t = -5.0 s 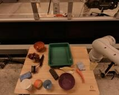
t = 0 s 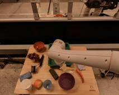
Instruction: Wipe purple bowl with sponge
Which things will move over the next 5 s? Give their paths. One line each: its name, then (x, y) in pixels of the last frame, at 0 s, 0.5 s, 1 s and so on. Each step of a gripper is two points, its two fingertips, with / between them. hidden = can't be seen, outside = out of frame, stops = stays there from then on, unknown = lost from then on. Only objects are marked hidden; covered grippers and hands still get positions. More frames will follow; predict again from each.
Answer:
robot's right gripper: (65, 70)/(56, 59) (62, 69)/(54, 59) (60, 69)/(51, 60) (57, 71)/(49, 61) (55, 72)/(45, 63) (51, 72)/(42, 63) (48, 72)/(38, 63) (45, 73)/(34, 65) (41, 73)/(30, 65) (38, 73)/(26, 66) (36, 74)/(25, 67)

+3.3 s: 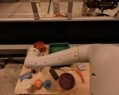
robot's right gripper: (46, 72)/(36, 64) (43, 73)/(32, 65) (40, 73)/(28, 65) (37, 73)/(26, 66) (36, 74)/(24, 68) (35, 75)/(23, 69) (34, 76)/(22, 70) (32, 77)/(21, 71) (31, 77)/(21, 72) (30, 78)/(20, 73) (29, 78)/(20, 73)

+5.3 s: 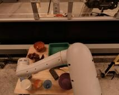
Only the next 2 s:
robot's right gripper: (29, 77)/(20, 73) (28, 77)/(20, 73) (29, 76)/(20, 72) (30, 76)/(18, 70) (30, 78)/(18, 72)

